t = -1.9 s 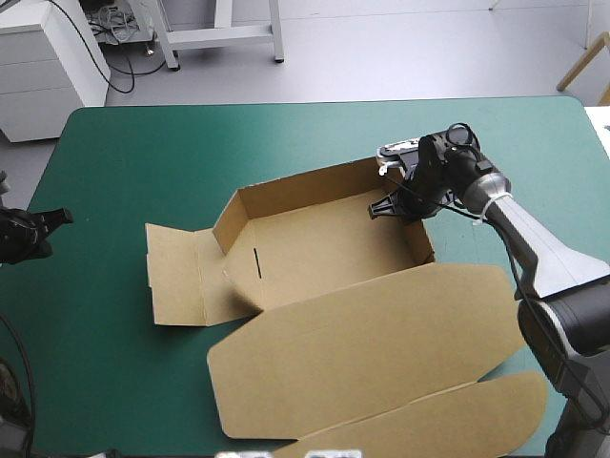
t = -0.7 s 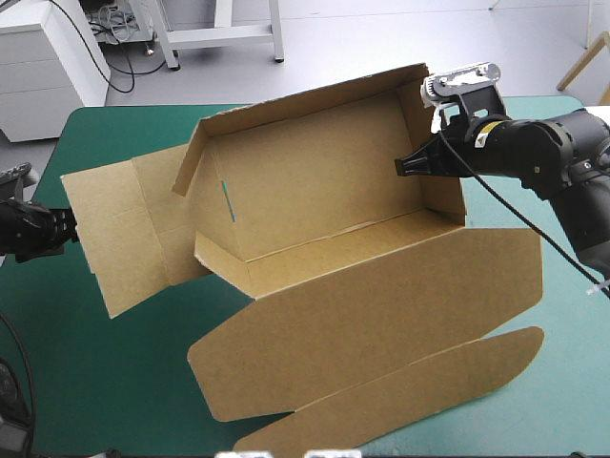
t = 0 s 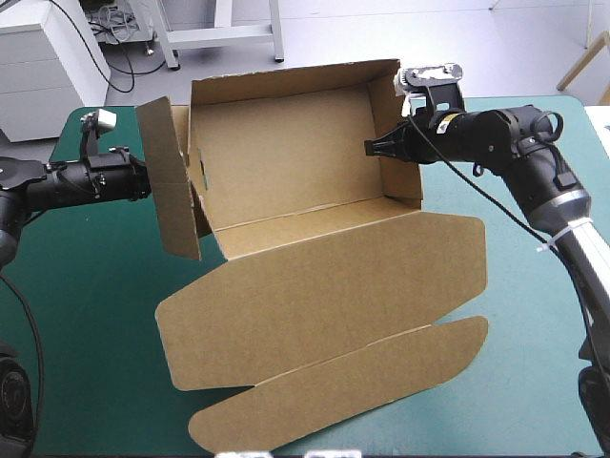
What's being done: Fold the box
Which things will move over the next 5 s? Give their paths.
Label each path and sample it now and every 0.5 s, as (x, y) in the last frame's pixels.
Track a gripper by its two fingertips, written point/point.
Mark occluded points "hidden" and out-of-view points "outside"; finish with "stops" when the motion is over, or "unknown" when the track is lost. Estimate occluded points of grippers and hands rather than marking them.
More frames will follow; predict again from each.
brown cardboard box: (310, 248) (317, 244) (333, 246) (335, 244) (336, 243) (334, 246) (329, 250) (331, 251) (336, 257) (339, 286) (326, 314)
left gripper: (193, 179)/(193, 184) (204, 163)/(204, 169) (219, 163)/(219, 169) (218, 156)/(219, 164) (231, 160)/(232, 169) (254, 169)/(242, 178) (251, 158)/(214, 168) (252, 166)/(220, 174) (233, 182)/(225, 184) (245, 205)/(238, 205) (251, 226)/(244, 226)
right gripper: (384, 144)/(395, 143) (393, 141)/(404, 140) (401, 142)/(412, 141) (407, 144)/(417, 143) (410, 145)/(421, 144) (404, 149)/(414, 147) (394, 154)/(405, 152) (395, 156)/(406, 154) (403, 164)/(413, 162) (407, 193)/(417, 191) (399, 227)/(409, 226)

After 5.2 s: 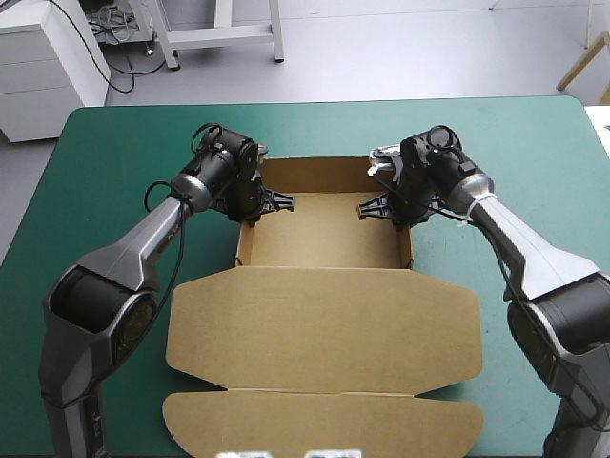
brown cardboard box: (324, 313) (327, 312) (327, 312) (327, 312) (327, 312) (327, 312) (327, 312) (359, 305) (419, 291) (484, 275) (539, 261)
left gripper: (254, 224)/(246, 224) (271, 223)/(233, 218) (267, 170)/(231, 165) (206, 87)/(146, 81) (127, 114)/(62, 101) (63, 226)/(40, 221) (31, 286)/(25, 283) (28, 294)/(21, 291) (27, 293)/(20, 290) stops
right gripper: (398, 229)/(408, 228) (363, 232)/(418, 225) (364, 200)/(418, 193) (384, 184)/(440, 177) (390, 210)/(444, 204) (380, 225)/(433, 219) (388, 235)/(418, 231) (421, 223)/(432, 221) (478, 207)/(487, 208) (547, 196)/(554, 201) (594, 193)/(602, 201)

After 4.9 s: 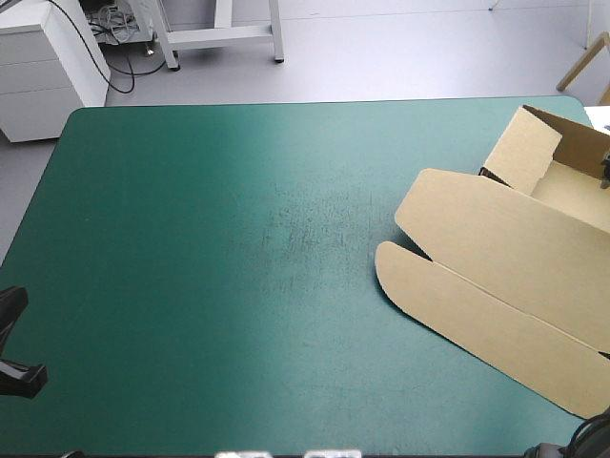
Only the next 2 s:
left gripper: (24, 291)/(17, 288) (22, 290)/(15, 287) (90, 352)/(84, 348) (110, 364)/(104, 362) (101, 361)/(95, 358)
right gripper: (604, 187)/(608, 196) (541, 223)/(564, 225) (533, 280)/(542, 279) (533, 317)/(540, 315) (539, 326)/(548, 324)

